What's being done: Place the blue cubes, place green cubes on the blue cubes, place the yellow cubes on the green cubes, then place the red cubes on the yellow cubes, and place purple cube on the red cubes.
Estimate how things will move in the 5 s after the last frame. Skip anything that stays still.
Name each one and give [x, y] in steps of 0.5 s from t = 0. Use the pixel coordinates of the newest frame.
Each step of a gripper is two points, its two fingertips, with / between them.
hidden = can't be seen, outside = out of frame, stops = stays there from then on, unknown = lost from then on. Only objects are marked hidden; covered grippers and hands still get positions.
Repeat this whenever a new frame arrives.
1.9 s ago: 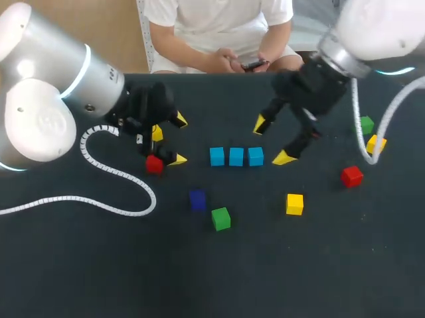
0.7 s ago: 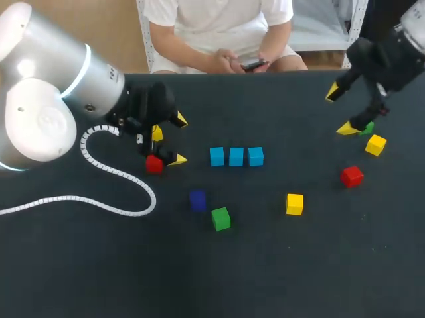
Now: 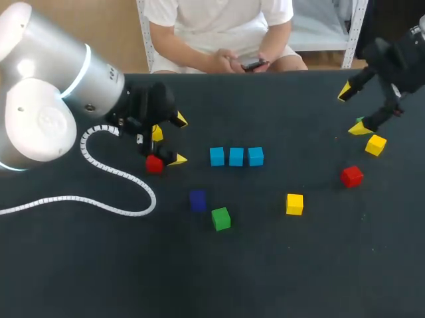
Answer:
robot's right gripper: [352, 131]/[342, 100] [353, 130]/[344, 98] [374, 112]/[359, 79] [371, 113]/[354, 83] [383, 123]/[366, 97] [384, 131]/[367, 105] [373, 130]/[359, 103] [371, 130]/[356, 104] [374, 133]/[358, 107] [374, 131]/[364, 113] [374, 133]/[363, 114]

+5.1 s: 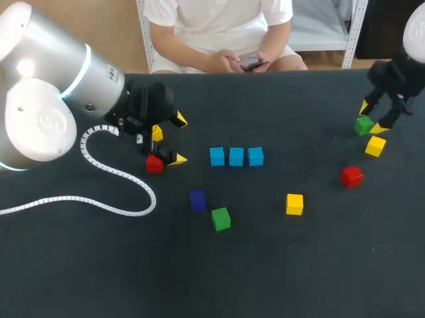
green cube: [364, 126] [358, 123] [353, 120] [347, 117] [334, 117] [316, 121] [314, 121] [313, 122] [293, 134] [267, 152] [254, 156]
robot's right gripper: [373, 132]/[363, 115] [370, 128]/[366, 120] [364, 125]/[359, 116] [353, 116]/[350, 108] [340, 116]/[337, 108] [319, 121]/[315, 113] [321, 121]/[316, 112] [320, 121]/[316, 112] [296, 136]/[292, 127] [272, 155]/[268, 147] [257, 156]/[254, 148]

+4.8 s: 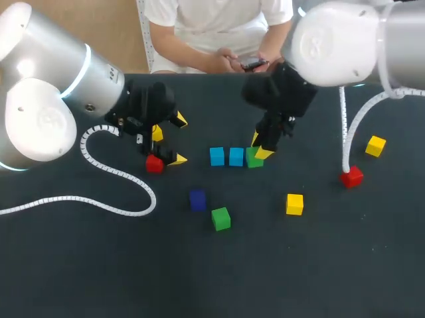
green cube: [254, 157] [253, 154] [252, 155] [249, 154] [249, 152] stops
robot's right gripper: [259, 157]/[257, 148] [256, 153]/[254, 145] [256, 155]/[254, 147] [253, 155]/[250, 146] [253, 151]/[251, 143] [254, 153]/[251, 145] [252, 151]/[250, 143] [252, 149]/[250, 141] [252, 150]/[250, 142] [251, 149]/[249, 141] [252, 153]/[247, 129]

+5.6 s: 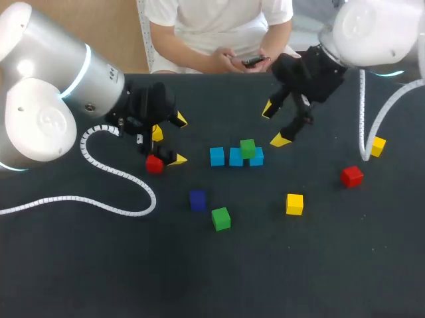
robot's right gripper: [273, 143]/[266, 117] [286, 148]/[277, 121] [290, 159]/[278, 132] [285, 169]/[272, 141] [287, 168]/[274, 139] [293, 169]/[279, 140] [303, 164]/[290, 133] [301, 154]/[289, 123] [297, 146]/[286, 118] [297, 143]/[286, 118] [296, 142]/[286, 117]

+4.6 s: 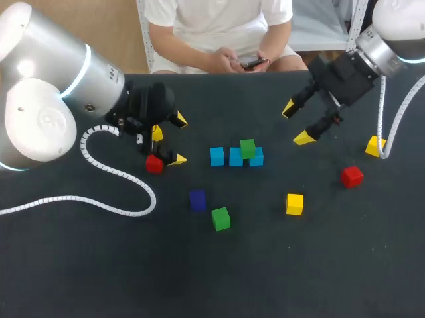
dark purple cube: [197, 201] [197, 201] [197, 201] [197, 201] [198, 200] [199, 199] [193, 208] stops
robot's left gripper: [184, 126]/[183, 159] [184, 126]/[183, 159] [185, 145]/[187, 175] [187, 176]/[194, 207] [199, 196]/[207, 231] [209, 193]/[214, 225] [213, 189]/[222, 220] [212, 185]/[221, 218] [213, 188]/[225, 221] [205, 185]/[215, 217] [212, 185]/[213, 218]

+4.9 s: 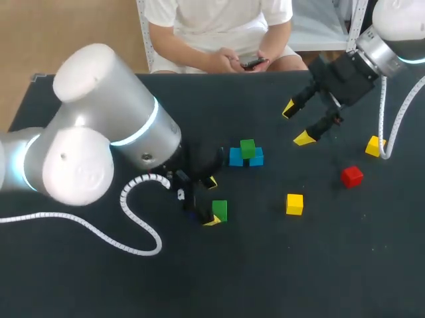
green cube: [220, 211] [220, 210] [220, 209] [220, 209] [221, 208] [222, 203] stops
robot's left gripper: [212, 186]/[216, 220] [211, 180]/[212, 211] [212, 186]/[215, 217] [213, 185]/[217, 216] [213, 187]/[216, 217] [214, 193]/[216, 213] [214, 194]/[215, 212] [216, 181]/[214, 213] [224, 179]/[219, 210] [225, 183]/[221, 208] [227, 195]/[225, 207]

